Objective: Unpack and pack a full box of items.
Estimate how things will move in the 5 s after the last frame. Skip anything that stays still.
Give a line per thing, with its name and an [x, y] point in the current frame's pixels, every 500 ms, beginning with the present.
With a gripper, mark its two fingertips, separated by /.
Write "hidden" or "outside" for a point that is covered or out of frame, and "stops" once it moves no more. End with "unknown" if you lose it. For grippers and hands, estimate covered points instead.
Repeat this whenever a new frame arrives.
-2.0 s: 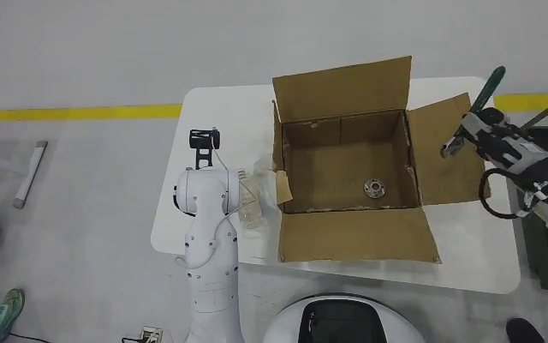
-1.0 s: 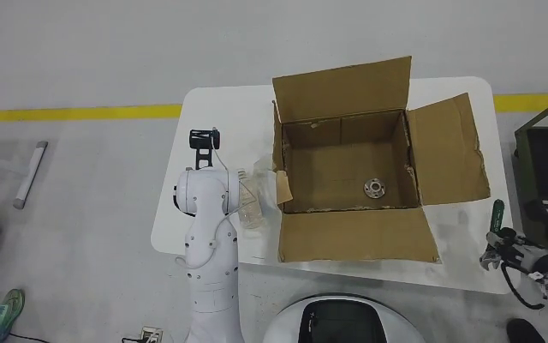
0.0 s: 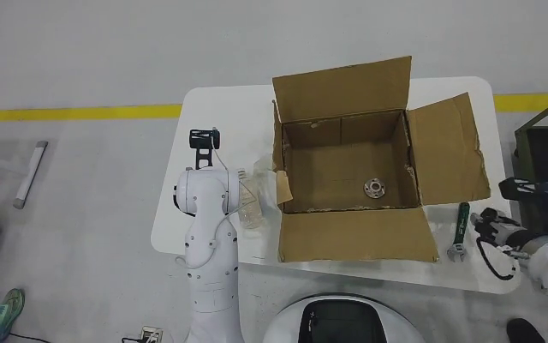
round metal flange: [374, 188] [374, 188] [374, 188] [374, 188] [374, 188] hidden hidden hidden hidden hidden [419, 135]
robot's right gripper: [468, 215]/[482, 217] outside [402, 151]/[402, 151] [386, 173]/[387, 173] [384, 168]/[385, 168] [358, 177]/[380, 166] [361, 187]/[385, 175] [364, 189]/[388, 177] [368, 190]/[380, 184] [363, 175]/[370, 172] [414, 134]/[424, 132]

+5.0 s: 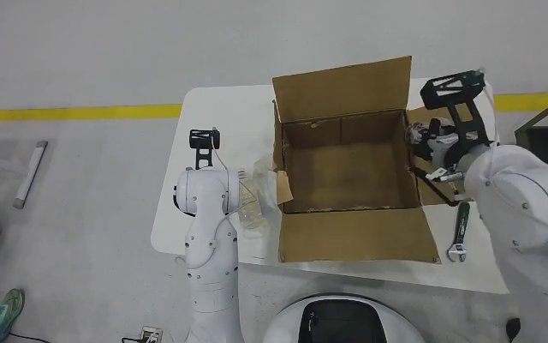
round metal flange: [419, 135] [498, 183] [511, 227] [490, 238] [485, 238] stops
robot's left gripper: [183, 178]/[236, 179] [183, 178]/[236, 179] [183, 178]/[236, 179] [183, 178]/[236, 179] [183, 178]/[236, 179] [183, 178]/[236, 179] [183, 178]/[236, 179] [179, 189]/[232, 190] [208, 194]/[258, 197] [215, 200]/[263, 204] [223, 201]/[268, 205]
robot's right gripper: [414, 134]/[424, 132] [531, 163]/[542, 165] [510, 230]/[520, 232] [488, 235]/[498, 236] [477, 209]/[546, 221] [535, 173]/outside outside outside [546, 129]/outside [543, 134]/[544, 134] [540, 135]/[541, 135]

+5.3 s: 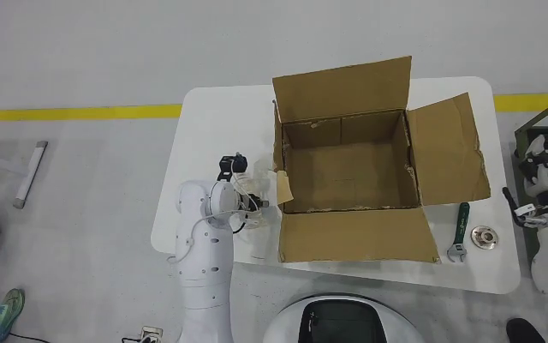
clear plastic water bottle: [248, 199] [244, 195] [241, 190] [219, 180] [204, 135] [236, 125] [268, 114] [277, 129] [241, 129] [271, 122] [298, 137]
brown cardboard box: [348, 163] [345, 163] [341, 164] [341, 164] [339, 165] [336, 166] stops
robot's left gripper: [225, 202]/[269, 205] [239, 204]/[260, 205] [228, 197]/[250, 197] [208, 185]/[231, 183] [193, 144]/[220, 142] [233, 118]/[264, 122] [244, 116]/[275, 123] [262, 132]/[291, 140] [228, 133]/[254, 136] [240, 130]/[267, 135] [290, 142]/[318, 151]
robot's right gripper: [537, 135]/[538, 135] [518, 137]/[527, 138] [460, 145]/[505, 152] [476, 132]/[496, 148] [444, 150]/[450, 153] [440, 161]/[440, 161] [439, 161]/[439, 162] [440, 161]/[440, 161] [440, 160]/[440, 160] [439, 159]/[441, 160] [492, 136]/[516, 154]

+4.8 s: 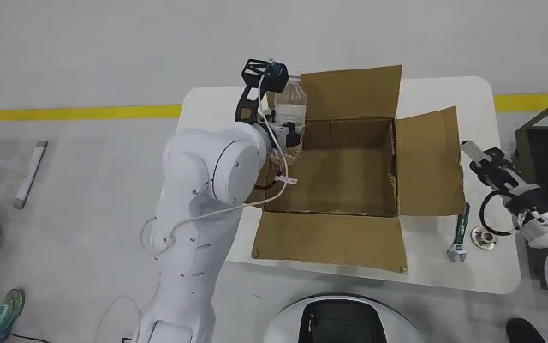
clear plastic water bottle: [289, 118] [312, 165] [302, 176] stops
robot's left gripper: [273, 122]/[302, 130] [296, 164]/[321, 172] [291, 177]/[315, 181] [278, 176]/[321, 183] [267, 134]/[326, 154] [169, 100]/[242, 109] [136, 155]/[199, 156] [165, 193]/[219, 195] [180, 193]/[231, 194] [193, 205]/[239, 202] [197, 203]/[241, 200]
robot's right gripper: [462, 144]/[481, 156] [505, 135]/[528, 153] [499, 140]/[524, 157] [497, 141]/[522, 158] [491, 142]/[516, 158] [476, 144]/[503, 159] [463, 142]/[492, 155] [458, 139]/[488, 152] [447, 138]/[479, 150] [451, 137]/[483, 151] [452, 137]/[484, 150]

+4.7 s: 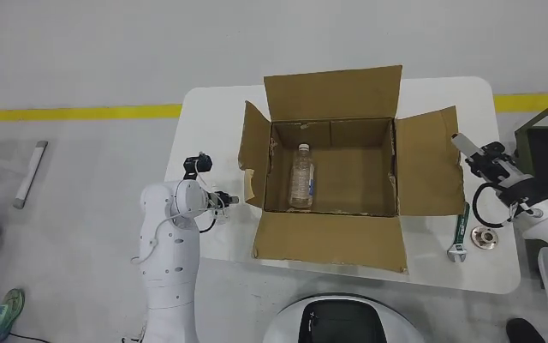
small white spray bottle: [218, 205] [218, 205] [219, 200] [204, 167] [224, 121] [293, 142] [325, 157] [345, 161] [342, 170] [326, 180] [330, 184]
robot's left gripper: [194, 204]/[239, 201] [198, 204]/[241, 201] [213, 207]/[230, 206] [197, 174]/[209, 172] [209, 120]/[224, 121] [301, 145]/[316, 150] [318, 158]/[331, 164] [350, 157]/[364, 163] [327, 171]/[339, 172] [304, 177]/[341, 180] [313, 156]/[368, 177]
robot's right gripper: [452, 137]/[483, 150] [453, 137]/[484, 151] [454, 136]/[486, 150] [454, 137]/[486, 150] [457, 141]/[487, 154] [478, 144]/[506, 160] [489, 148]/[514, 165] [486, 146]/[511, 163] [490, 146]/[515, 163] [492, 163]/[546, 182] [484, 200]/outside

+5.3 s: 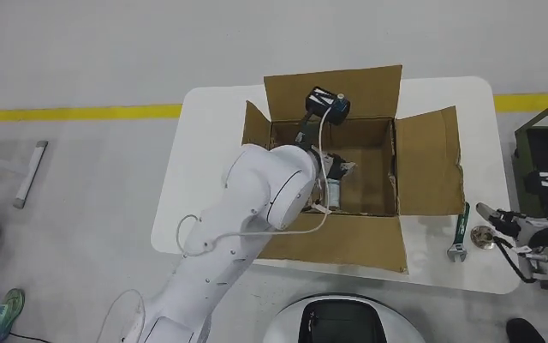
green-handled adjustable wrench: [460, 232] [460, 232] [460, 232] [460, 232] [460, 232] [460, 232] [461, 228] [467, 205] [454, 173] [431, 149] [374, 153]
robot's left gripper: [297, 138]/[355, 170] [239, 123]/[305, 146] [232, 124]/[299, 146] [232, 124]/[299, 146] [232, 124]/[299, 146] [232, 124]/[299, 146] [232, 124]/[299, 146] [232, 124]/[299, 146] [232, 124]/[299, 146] [231, 124]/[298, 146] [180, 127]/[251, 131]
robot's right gripper: [473, 207]/outside [457, 206]/[522, 226] [450, 206]/[516, 222] [450, 209]/[487, 217] [446, 214]/[475, 220] [448, 219]/[471, 224] [460, 219]/[461, 219] [485, 188]/[486, 188] [510, 146]/[511, 147] [426, 138]/[427, 138] [368, 141]/[369, 141]

